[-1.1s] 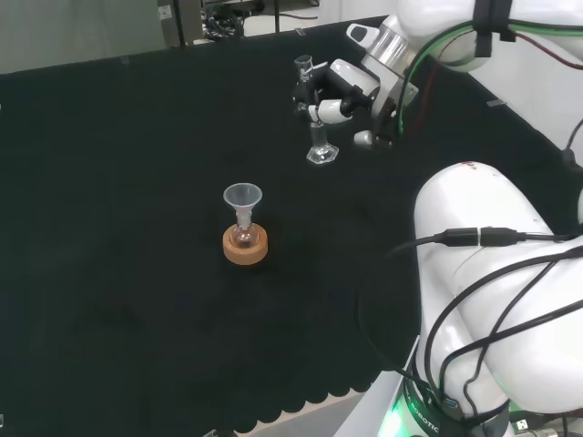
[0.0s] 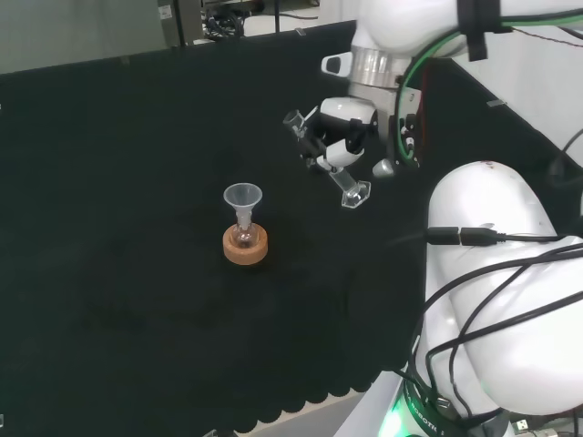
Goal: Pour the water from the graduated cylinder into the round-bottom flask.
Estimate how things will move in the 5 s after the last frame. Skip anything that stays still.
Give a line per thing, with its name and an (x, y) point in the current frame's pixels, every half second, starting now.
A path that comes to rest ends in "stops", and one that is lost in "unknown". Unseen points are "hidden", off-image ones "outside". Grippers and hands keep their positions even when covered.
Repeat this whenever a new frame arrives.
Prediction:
glass graduated cylinder: (325, 158) (318, 176) (312, 185) (310, 190) (312, 190) (311, 187) (310, 185) (307, 182) (306, 179) stops
robot's hand: (308, 164) (301, 186) (298, 196) (296, 203) (301, 204) (300, 203) (302, 199) (299, 197) (298, 195) (303, 193) (302, 192)

